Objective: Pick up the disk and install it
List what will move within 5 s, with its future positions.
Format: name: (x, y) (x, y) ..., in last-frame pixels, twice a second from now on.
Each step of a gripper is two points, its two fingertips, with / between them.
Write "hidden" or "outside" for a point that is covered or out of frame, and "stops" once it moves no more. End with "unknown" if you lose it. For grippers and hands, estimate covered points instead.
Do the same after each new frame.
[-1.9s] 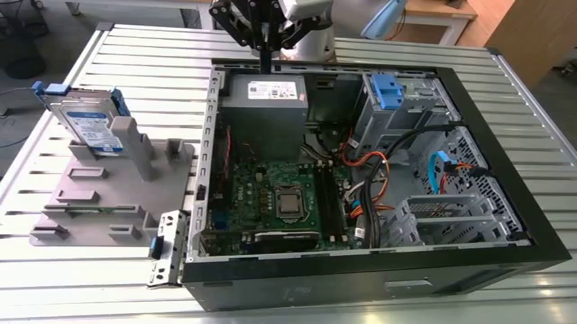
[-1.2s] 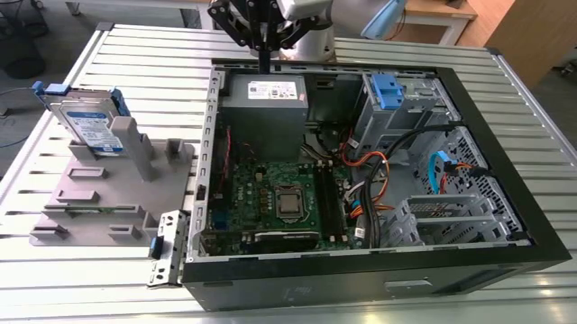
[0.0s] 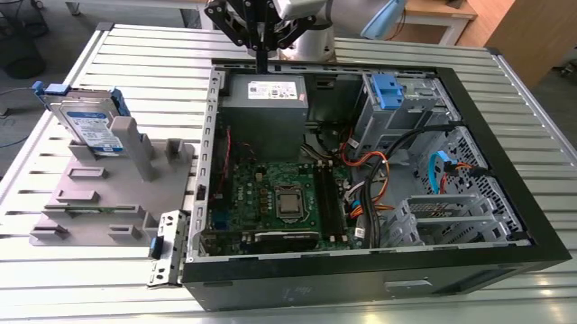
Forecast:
gripper: (265, 72)/(264, 72) (264, 72)/(263, 72) (262, 72)/(262, 72) (261, 72)/(261, 72) (260, 72)/(260, 72) (259, 72)/(259, 72) (258, 72)/(258, 72) (256, 72)/(255, 72) (252, 72)/(251, 72) (248, 72)/(247, 72) (245, 72)/(244, 72)

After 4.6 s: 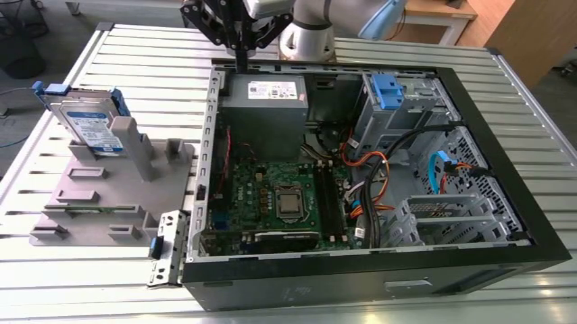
gripper: (247, 72)/(246, 72) (244, 72)/(244, 72) (242, 72)/(242, 72) (241, 72)/(241, 72) (240, 72)/(240, 72) (239, 72)/(239, 72) (238, 72)/(238, 72) stops

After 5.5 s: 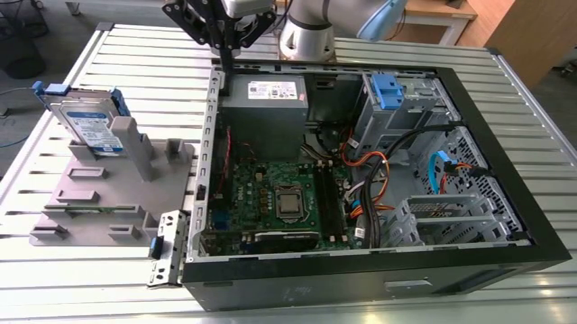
gripper: (232, 72)/(232, 72) (231, 72)/(230, 72) (226, 72)/(226, 72) (222, 71)/(221, 71) (217, 71)/(217, 71) (211, 71)/(210, 71) (205, 71)/(204, 71) (198, 71)/(197, 71) (193, 71)/(192, 71) (186, 71)/(186, 71) (180, 71)/(179, 71)

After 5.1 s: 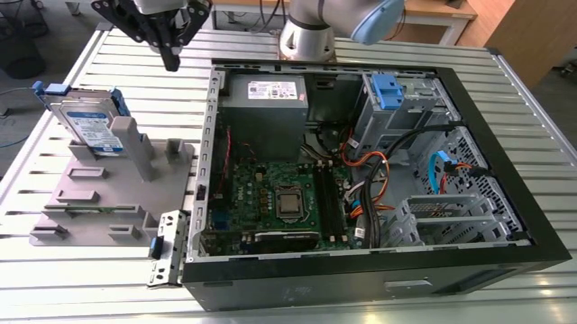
gripper: (179, 71)/(178, 71) (172, 71)/(172, 70) (165, 70)/(165, 70) (158, 70)/(157, 70) (151, 70)/(150, 70) (145, 70)/(145, 70) stops

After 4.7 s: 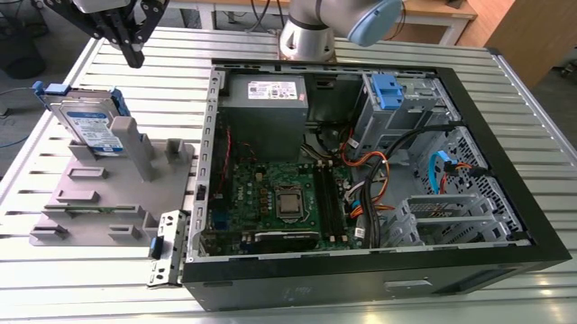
gripper: (143, 67)/(142, 67) (142, 67)/(141, 67) (140, 67)/(140, 67) (138, 67)/(138, 67) (136, 67)/(135, 67) (135, 67)/(134, 67) (134, 67)/(133, 67) (132, 67)/(131, 67) (130, 67)/(130, 67) stops

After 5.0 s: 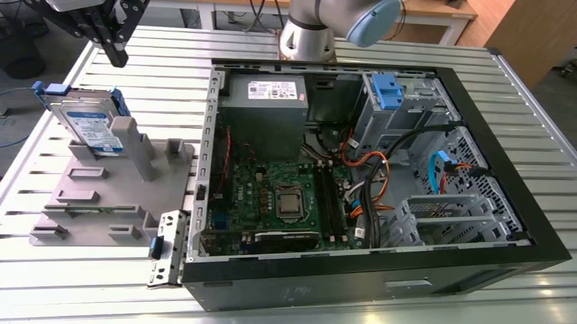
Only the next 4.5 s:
gripper: (126, 67)/(126, 67) (126, 67)/(125, 67) (125, 67)/(124, 67) (122, 67)/(122, 67) (118, 67)/(117, 67) (114, 67)/(114, 67) (110, 66)/(110, 66) (106, 66)/(105, 66) (101, 66)/(101, 66) (95, 66)/(95, 66)

